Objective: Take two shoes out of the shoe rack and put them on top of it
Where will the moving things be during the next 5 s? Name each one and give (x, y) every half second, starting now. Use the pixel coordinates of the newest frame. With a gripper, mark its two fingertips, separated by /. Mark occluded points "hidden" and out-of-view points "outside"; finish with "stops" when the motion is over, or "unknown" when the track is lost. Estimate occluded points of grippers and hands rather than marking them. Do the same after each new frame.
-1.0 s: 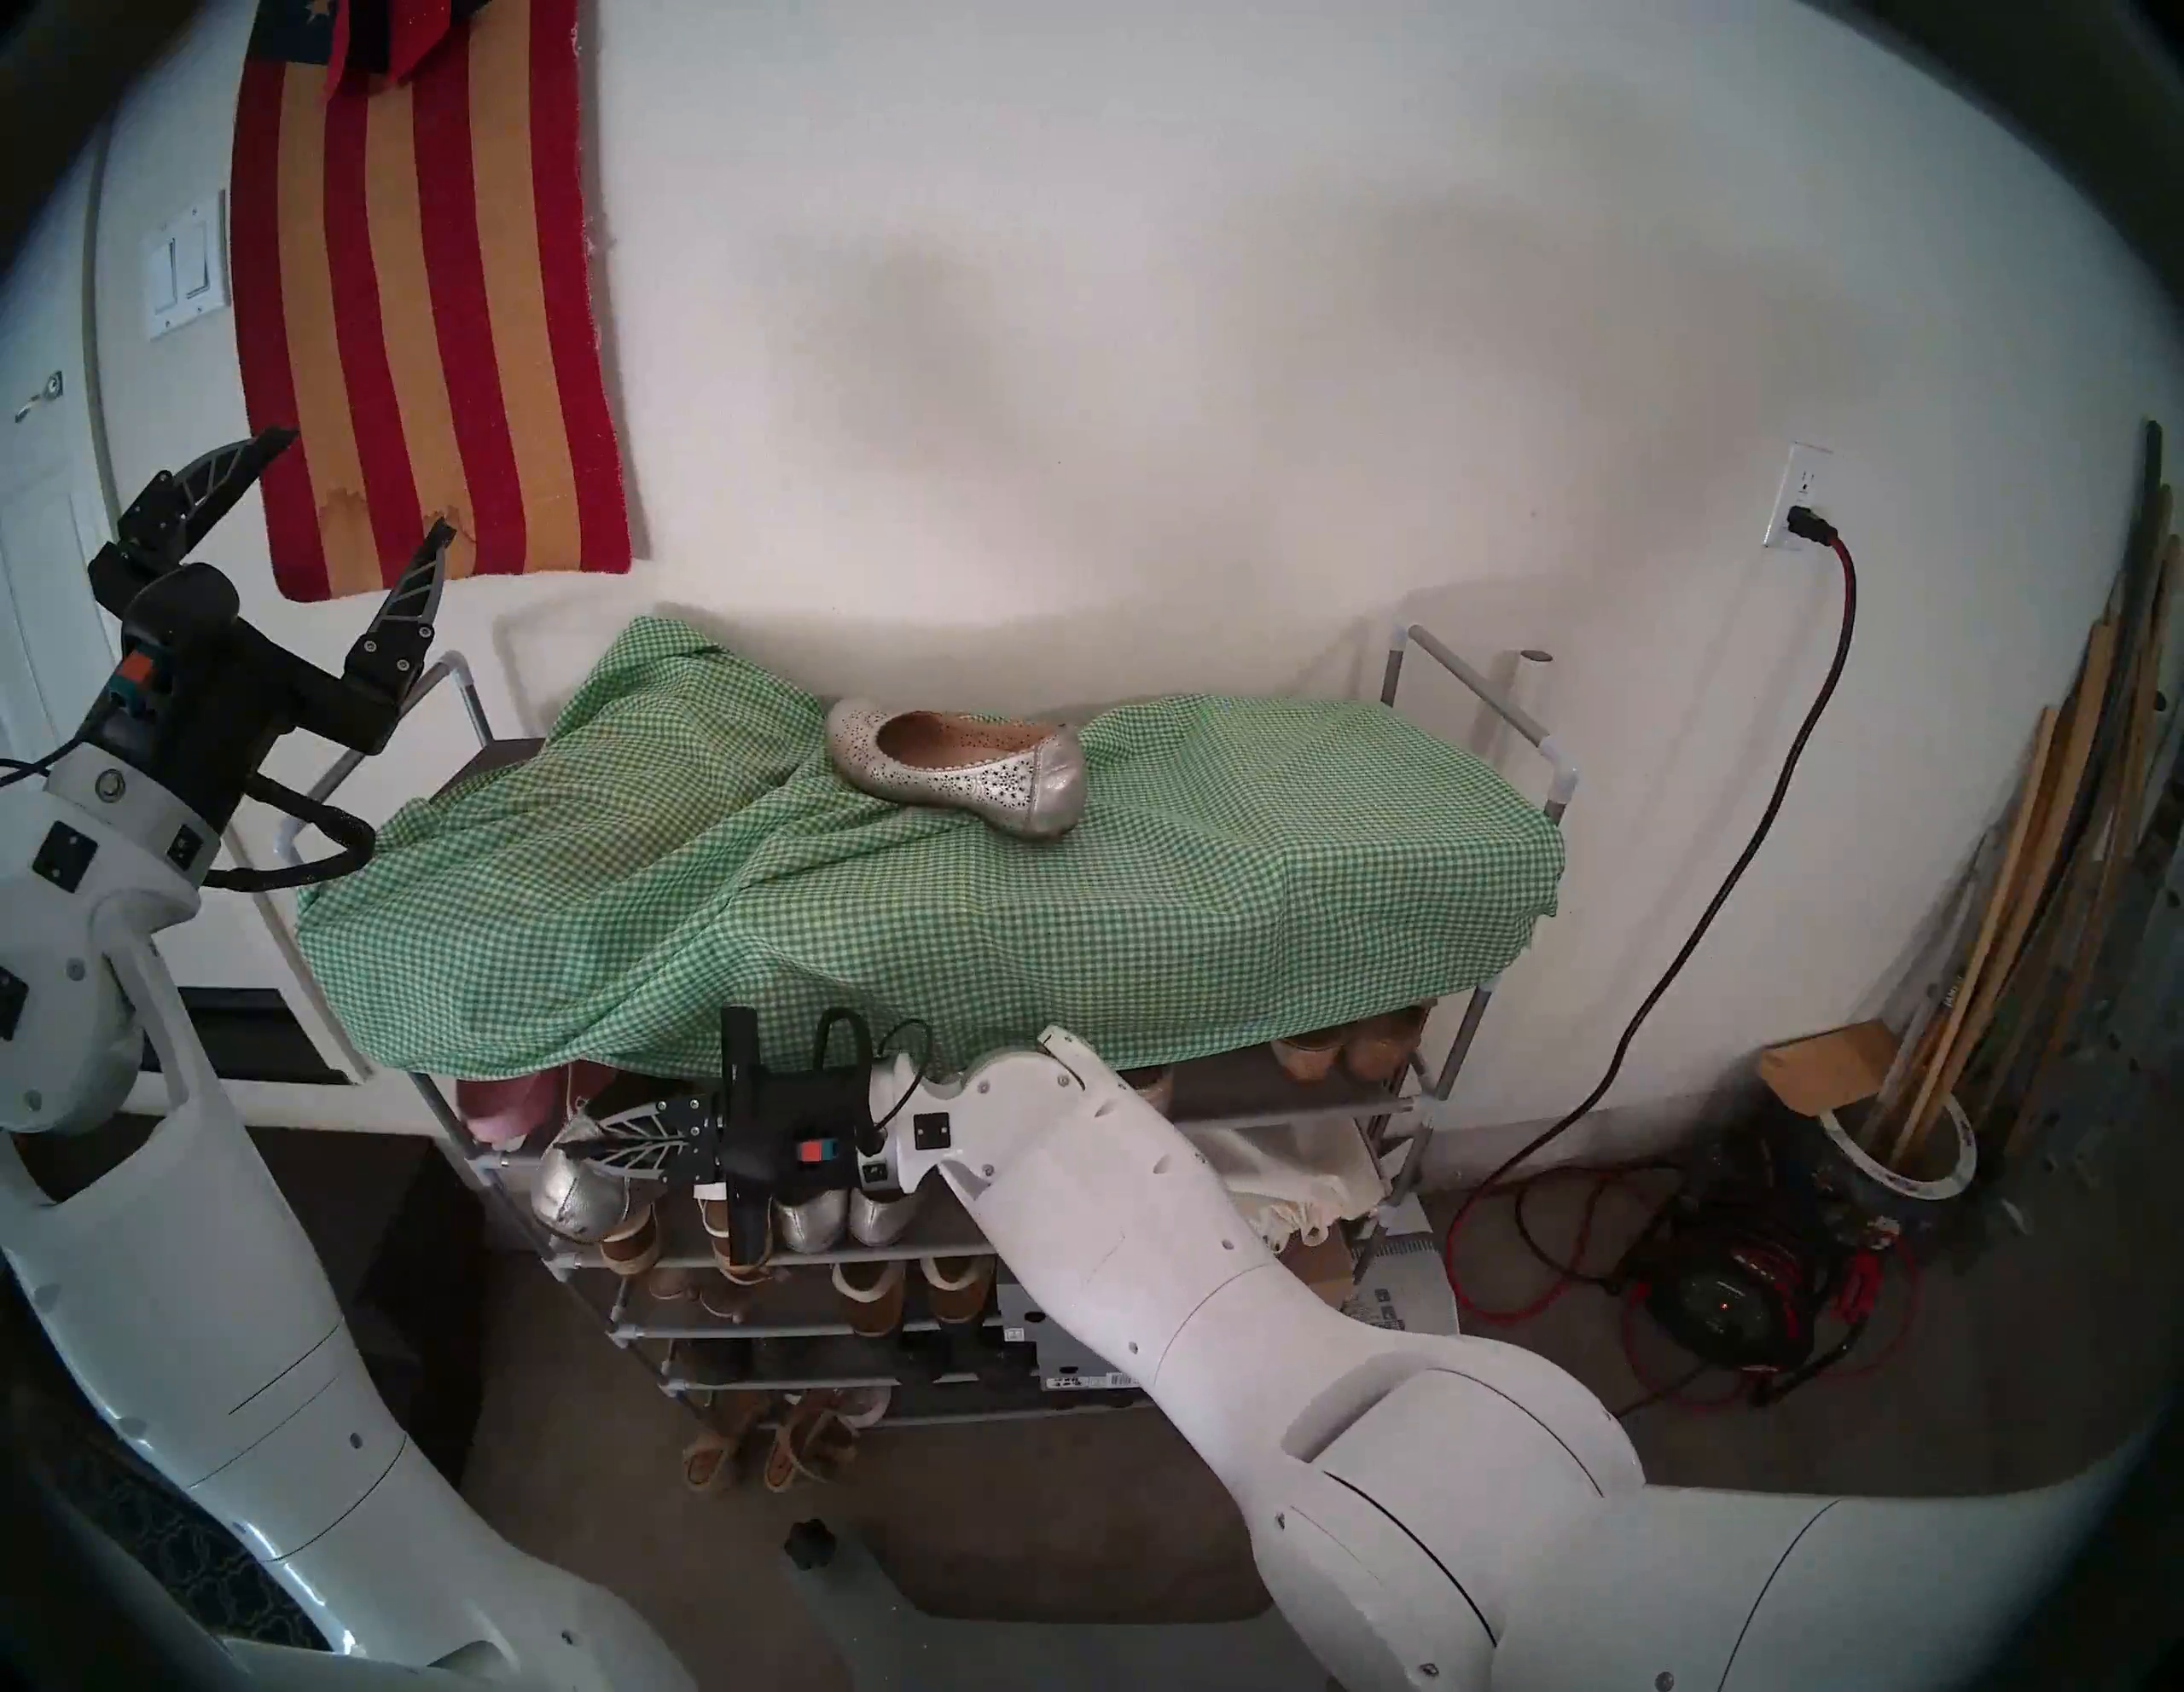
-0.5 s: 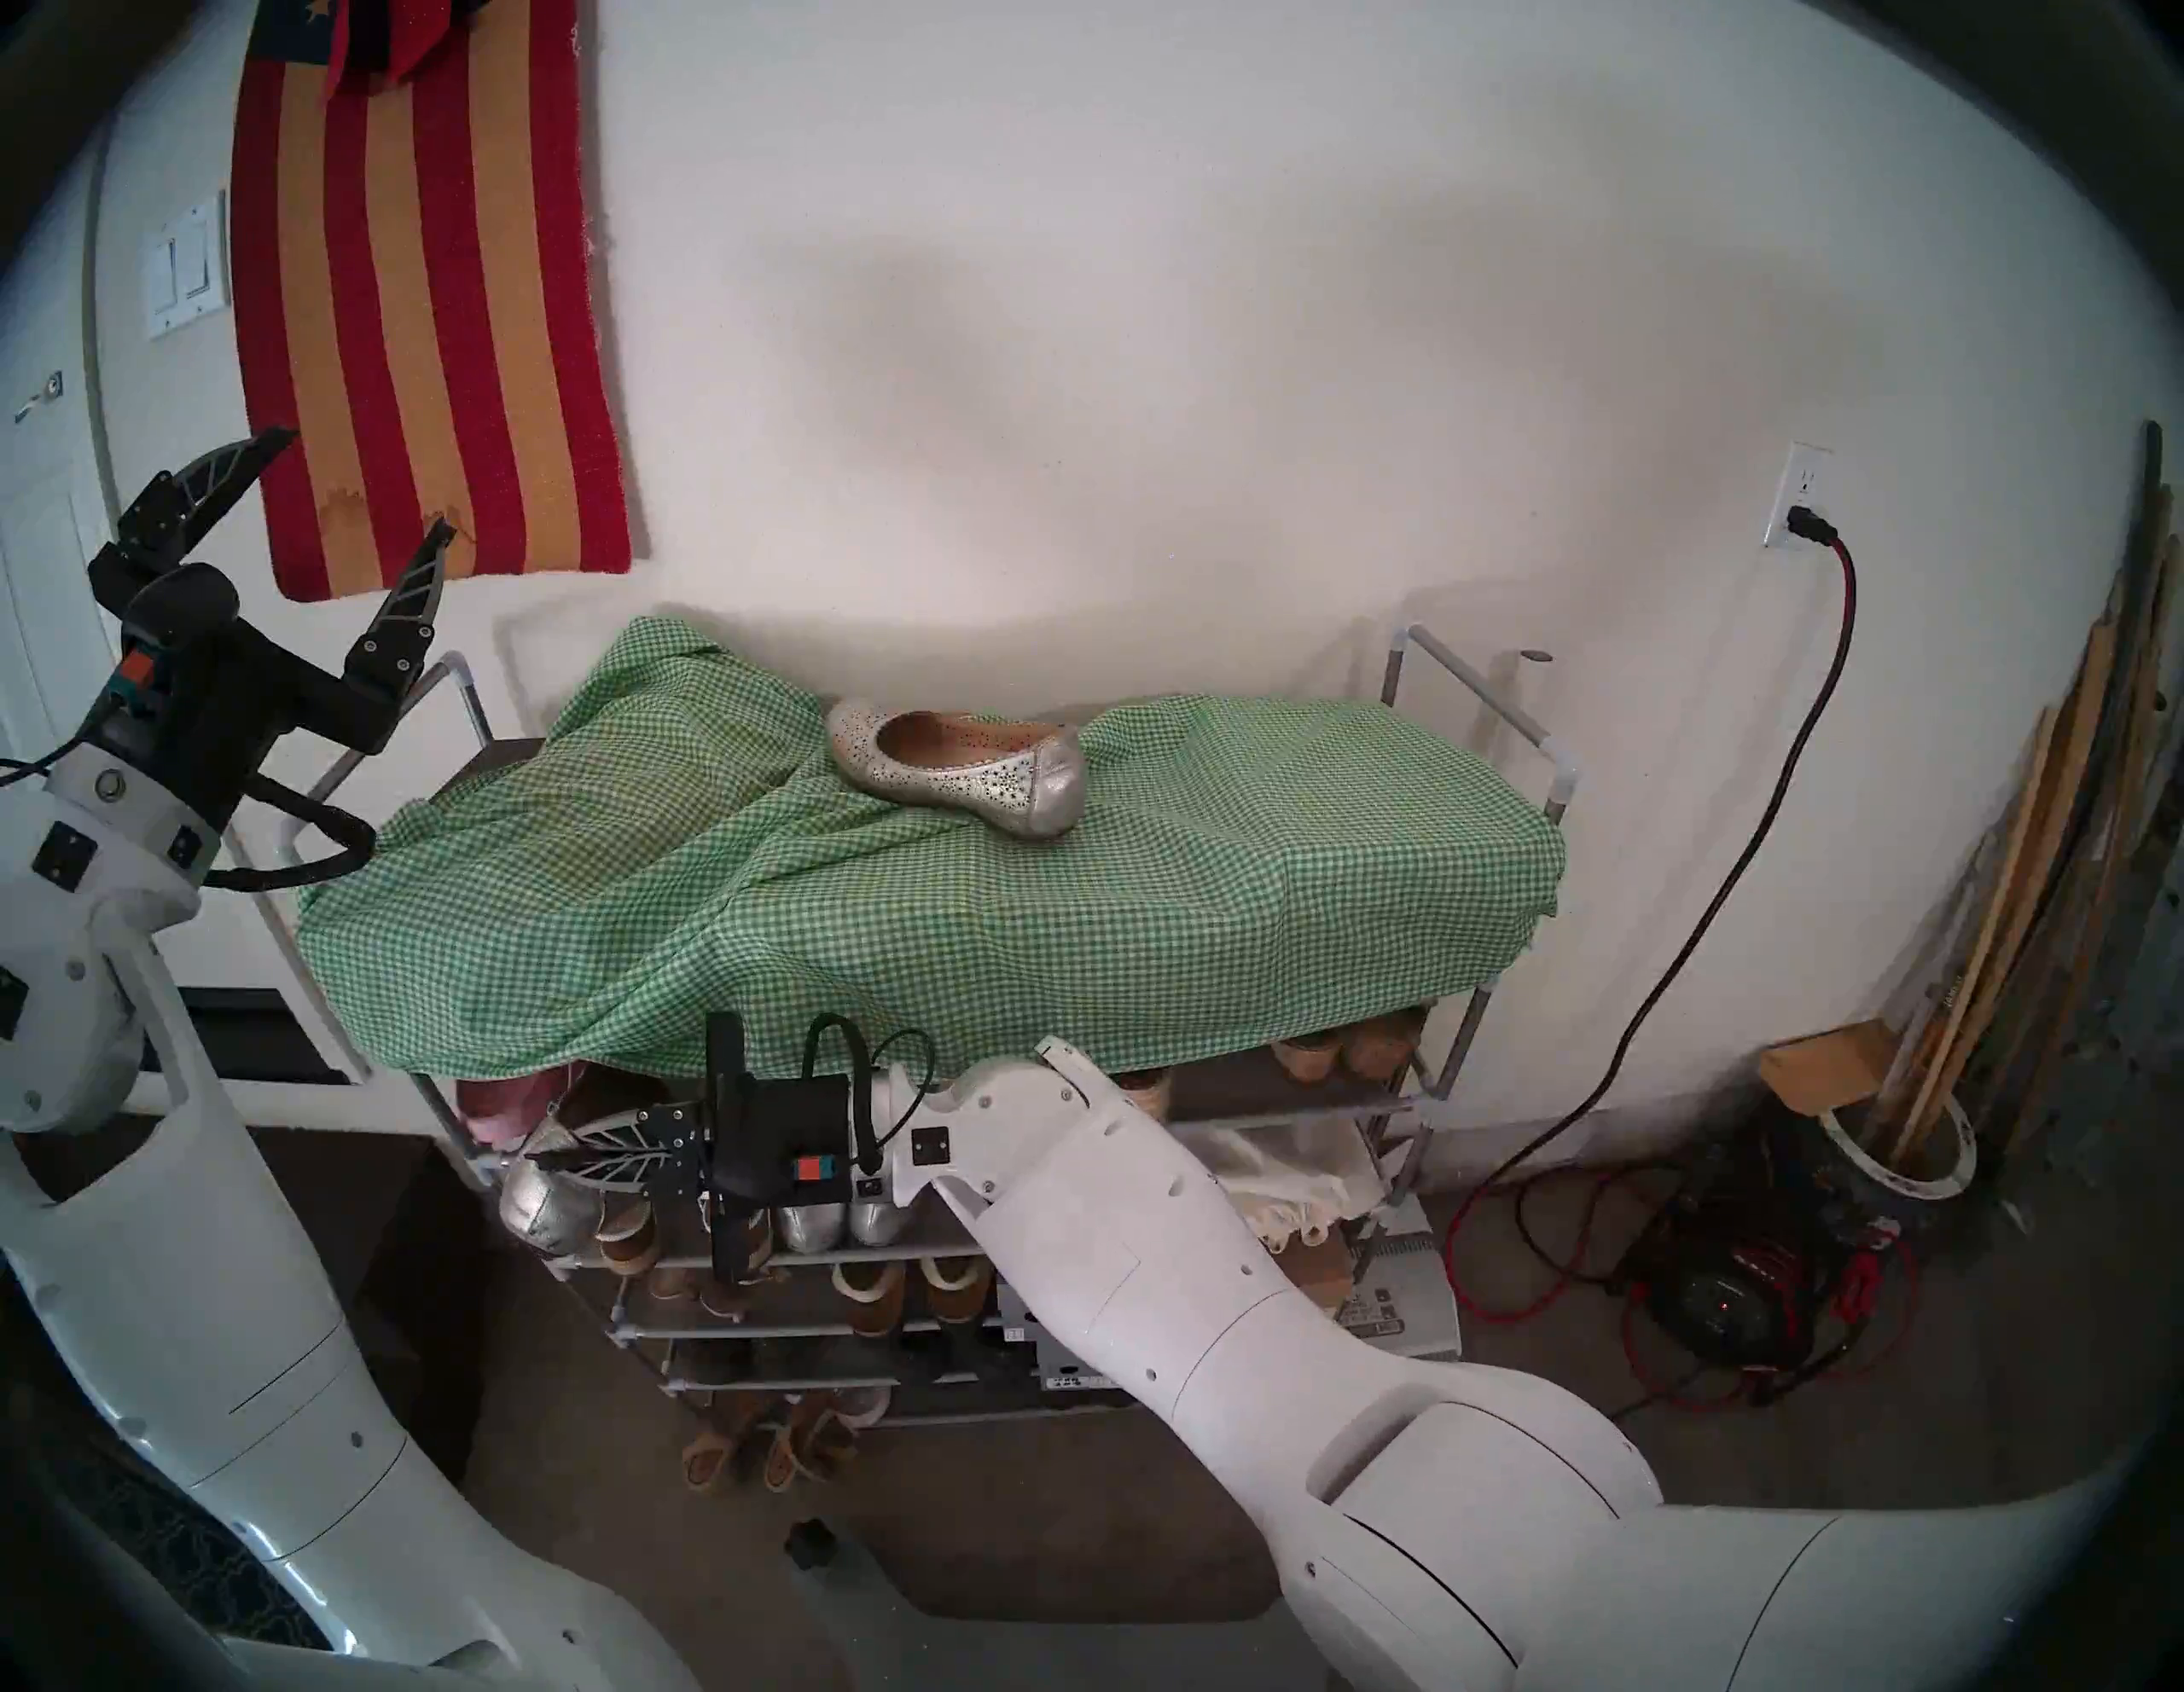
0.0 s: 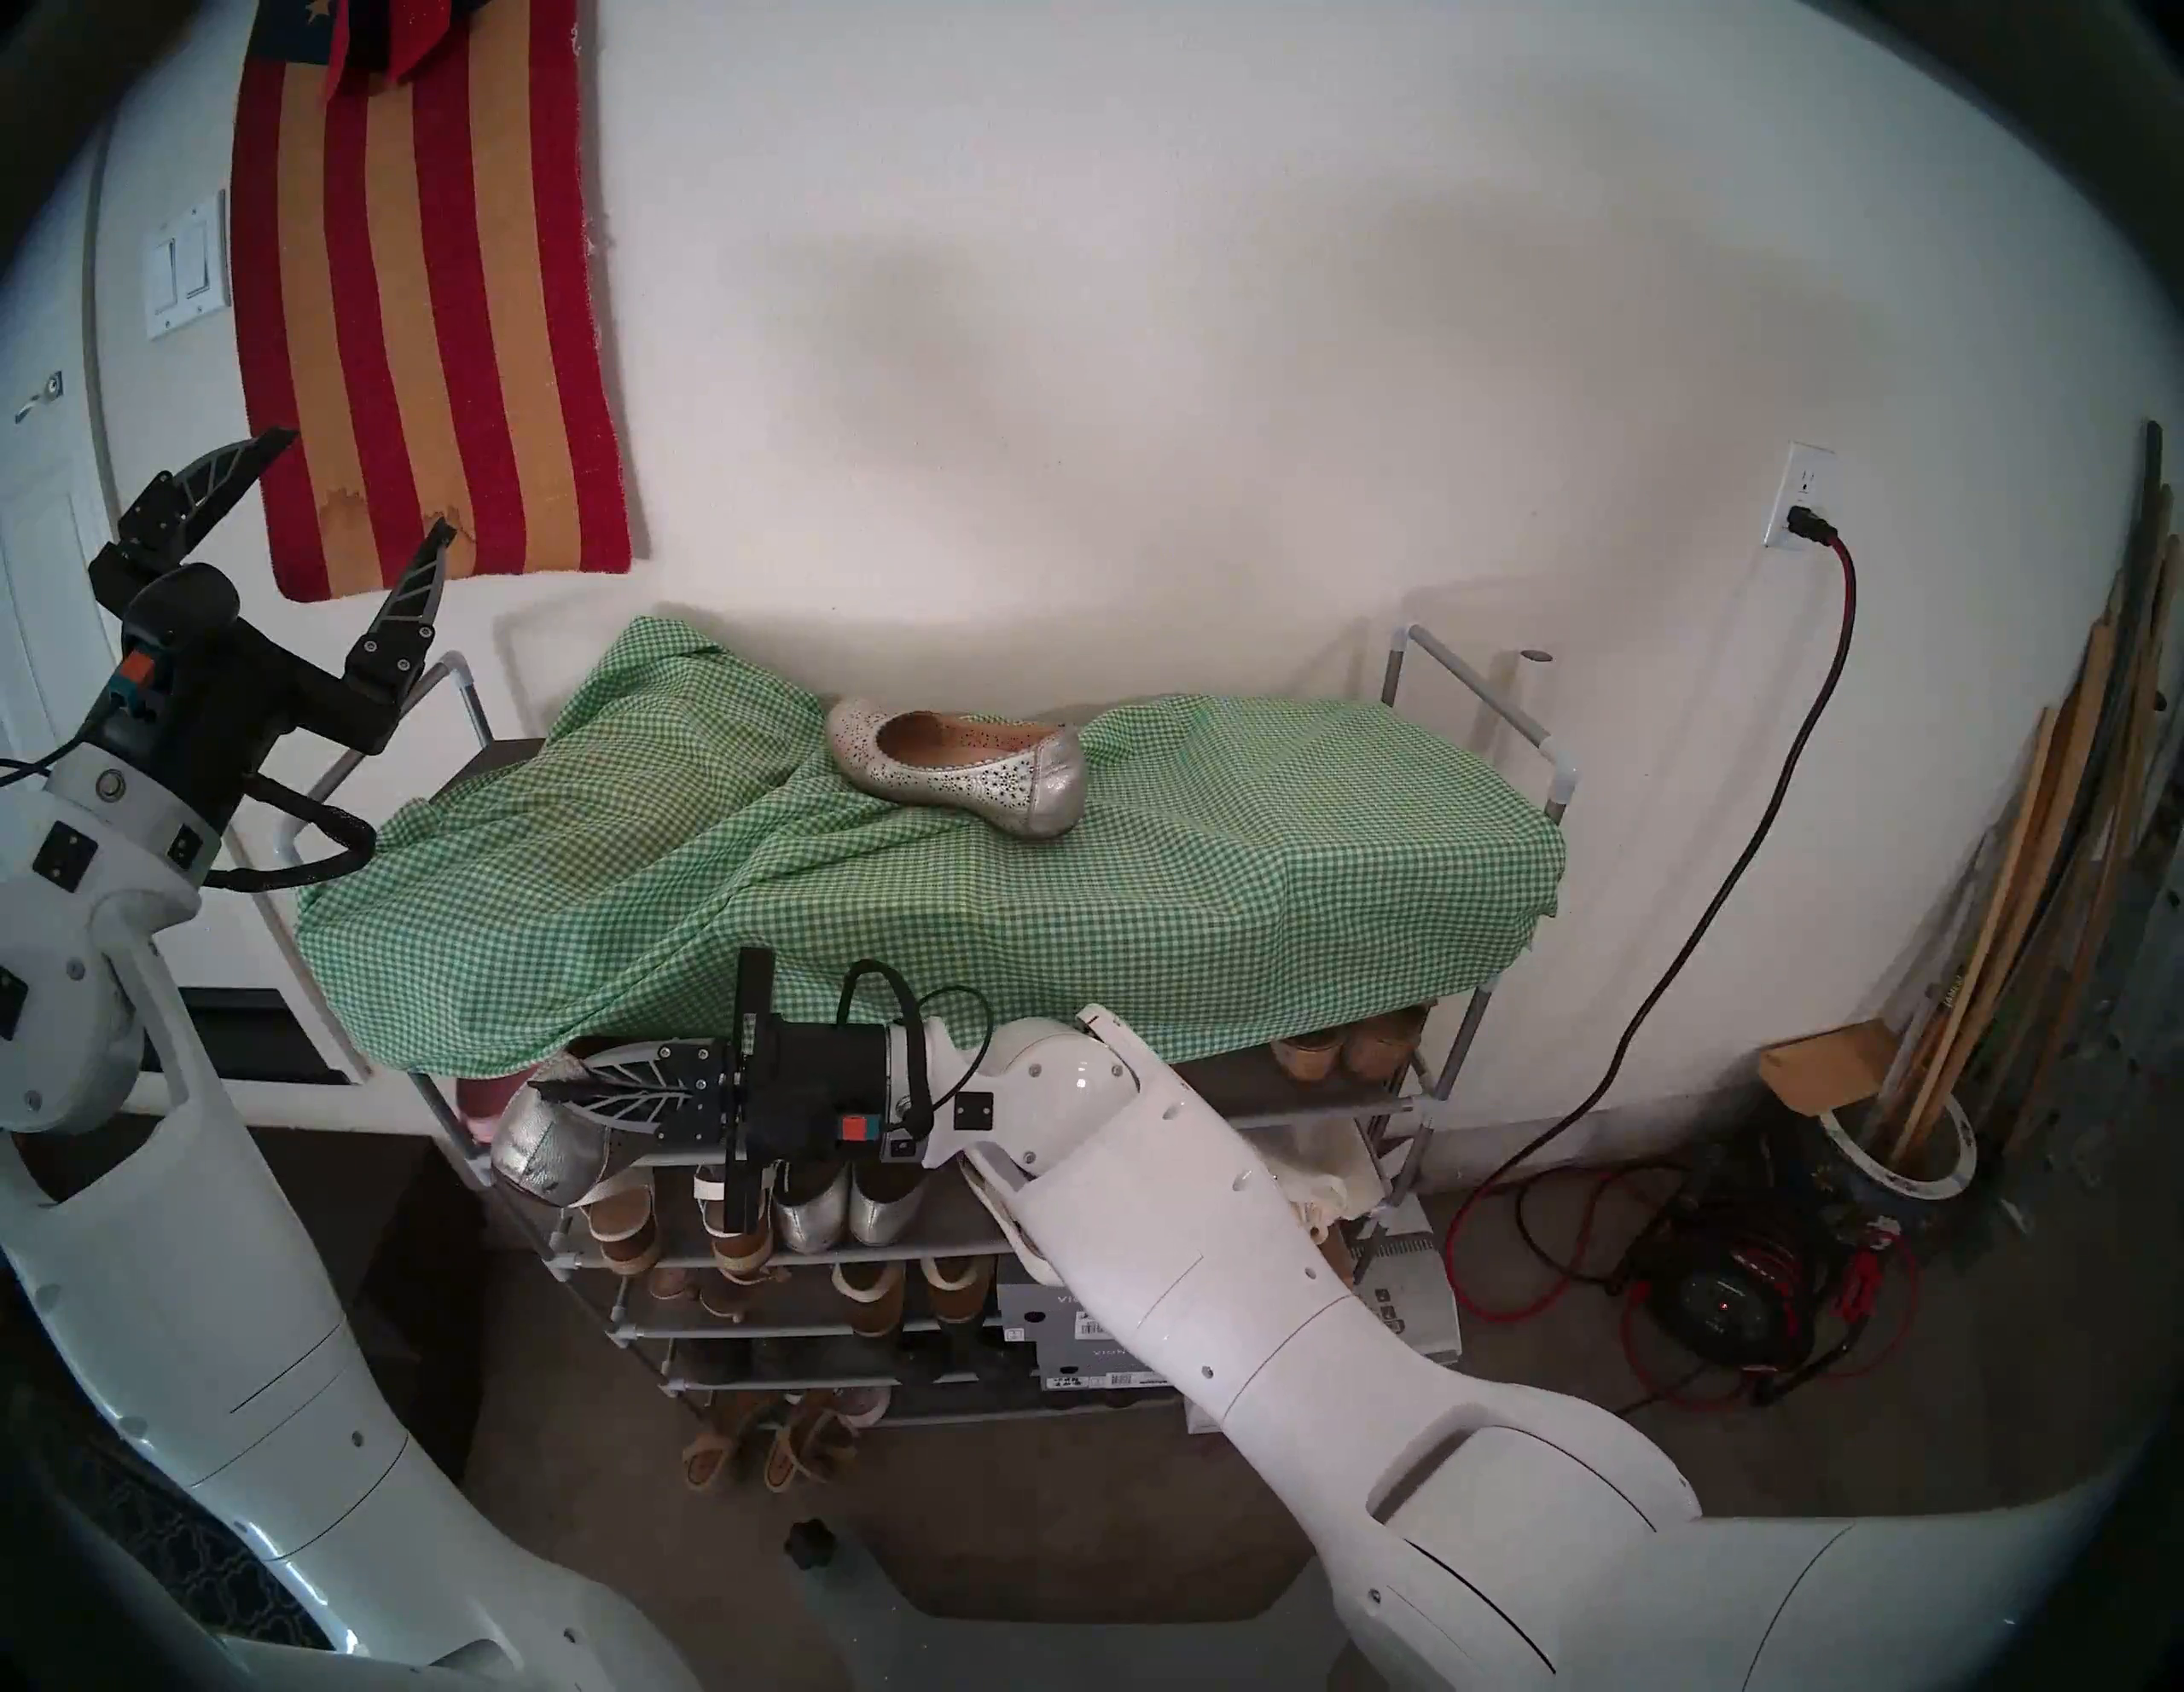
silver flat shoe: (573, 1126) (515, 1135) (495, 1119) (670, 1021) (885, 950) (1014, 872) (1016, 782) (1080, 543) (1123, 570) (1184, 623) (1124, 798)
robot's right gripper: (551, 1078)/(550, 1083) (476, 1171)/(476, 1177) (451, 1118)/(451, 1125) (672, 908)/(671, 915) (951, 770)/(950, 777) (1049, 725)/(1048, 731) (1046, 609)/(1045, 614) (1078, 340)/(1075, 345) (1117, 419)/(1115, 423) (1220, 470)/(1218, 475) (1054, 749)/(1054, 754)

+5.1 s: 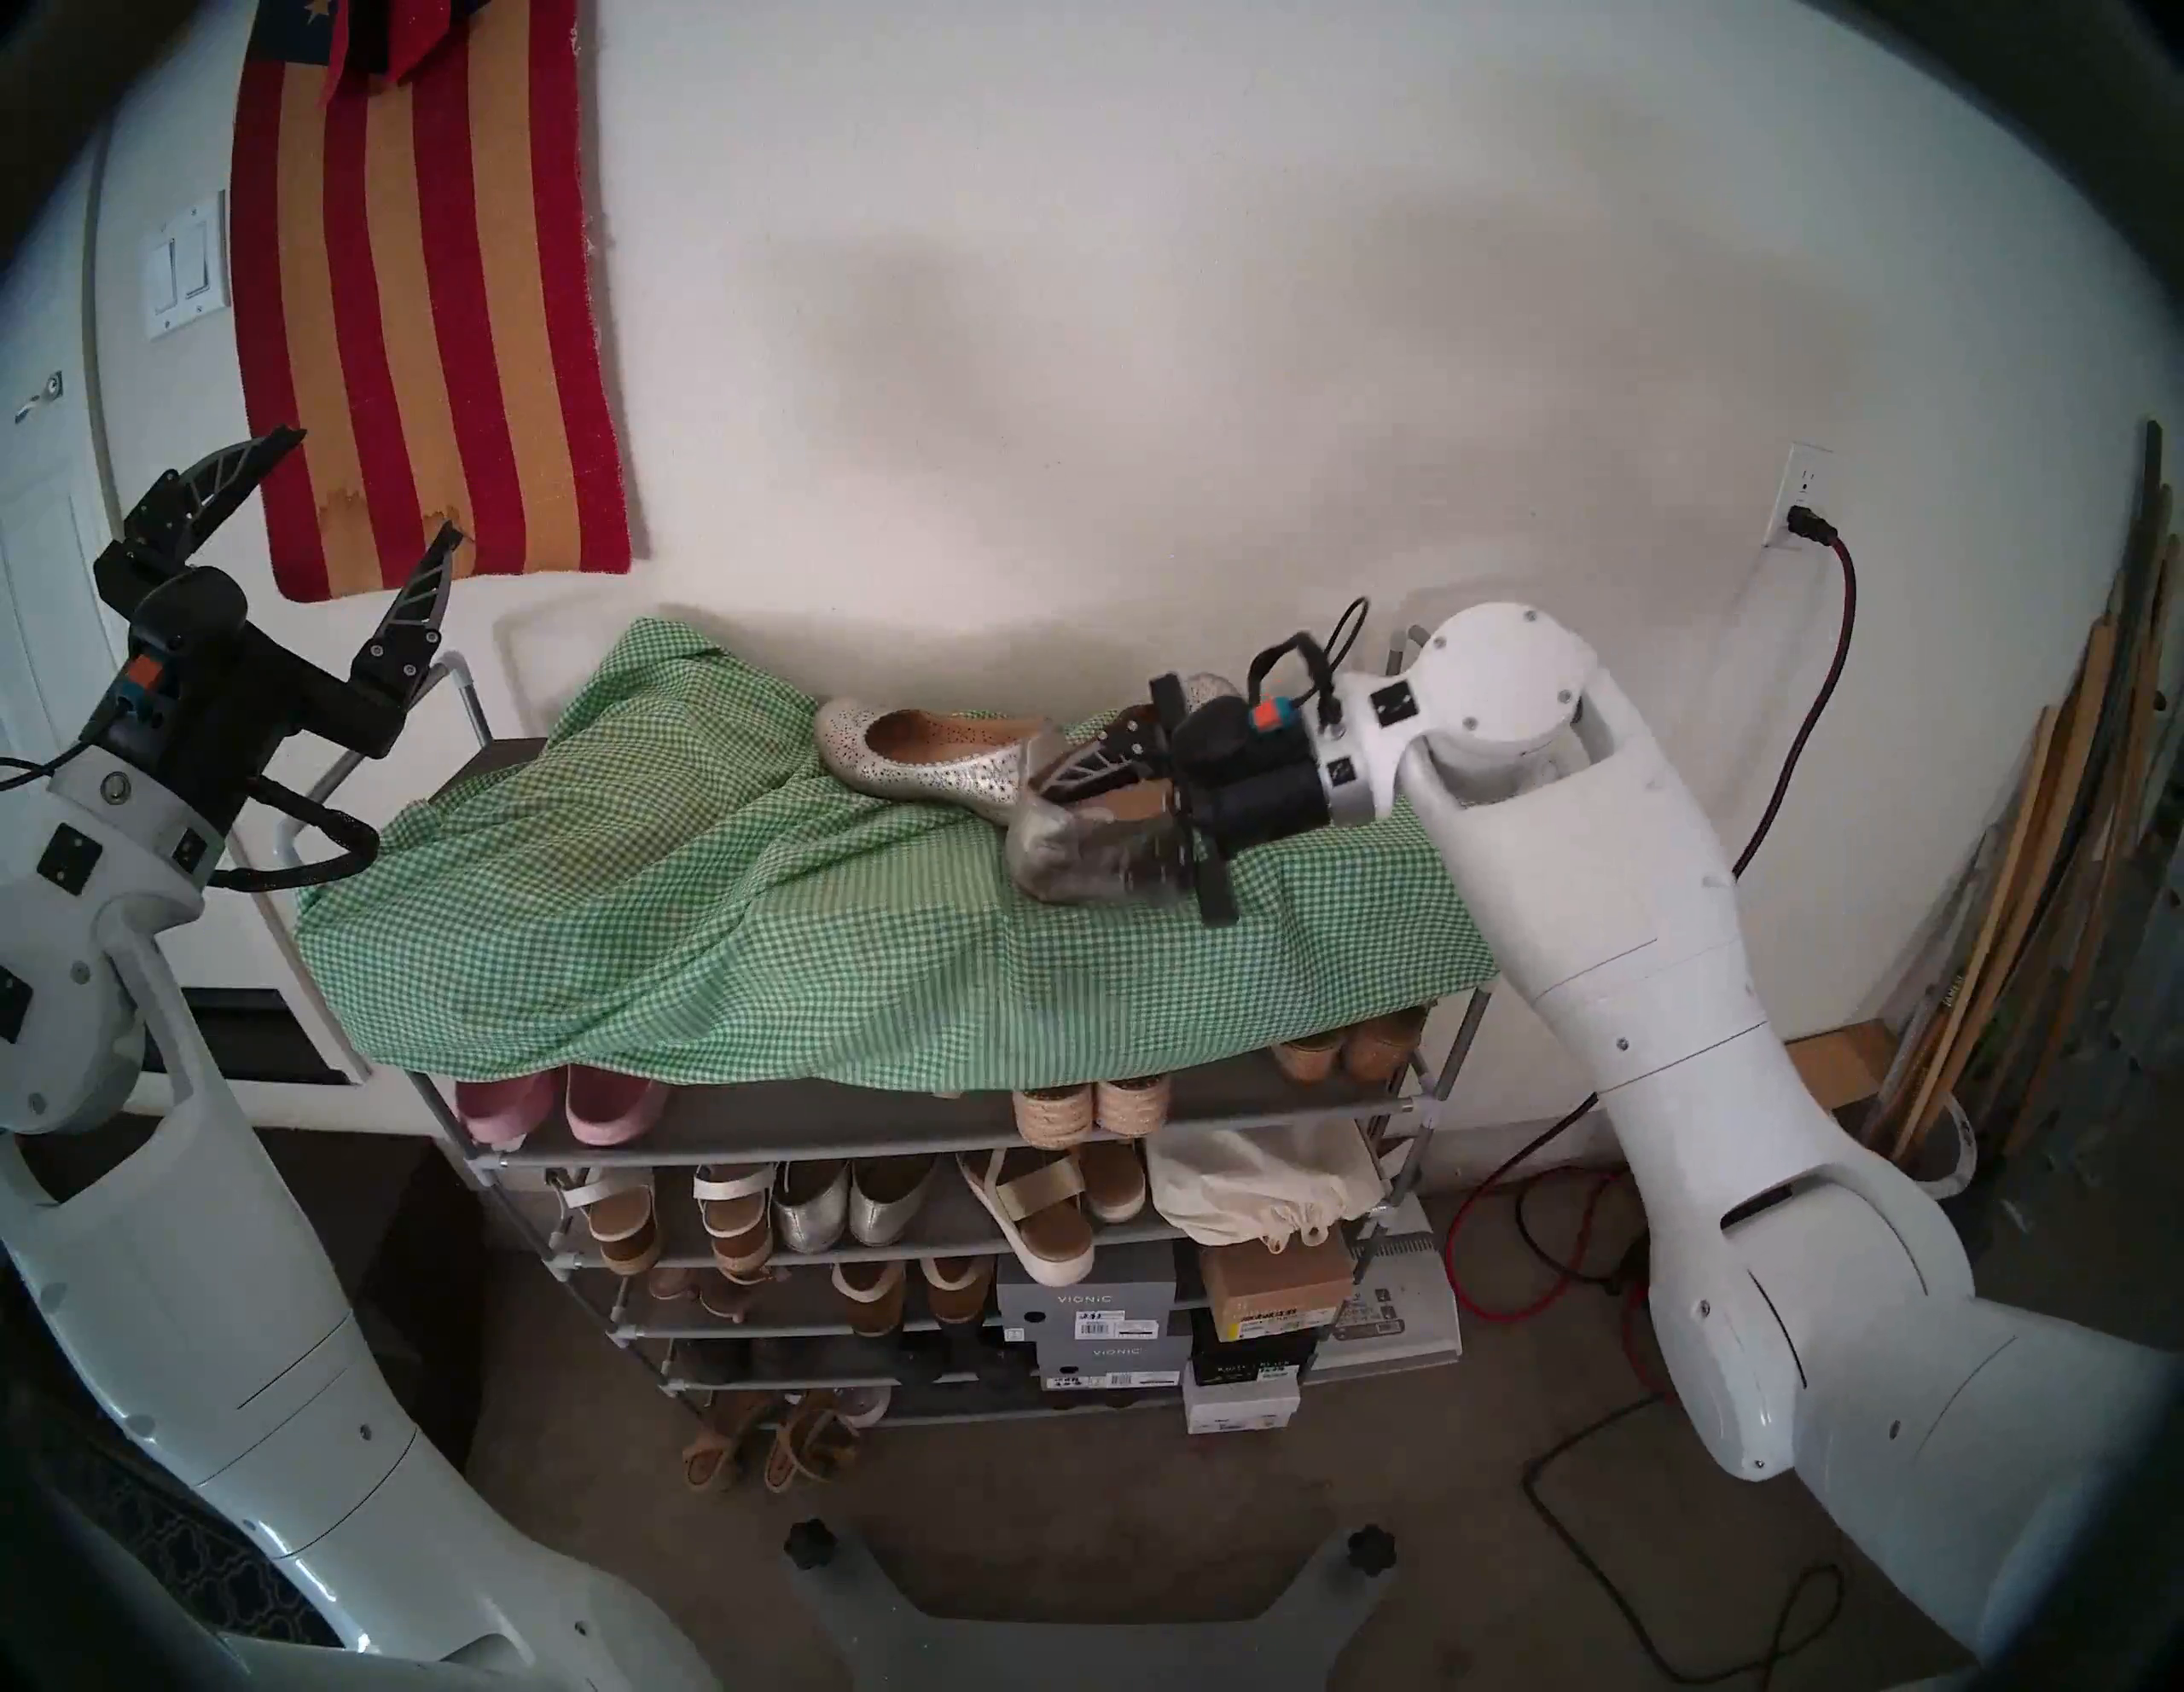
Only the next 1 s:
robot's right gripper: (1034, 823)/(1035, 827) (1061, 805)/(1083, 924) (1147, 582)/(1156, 729)

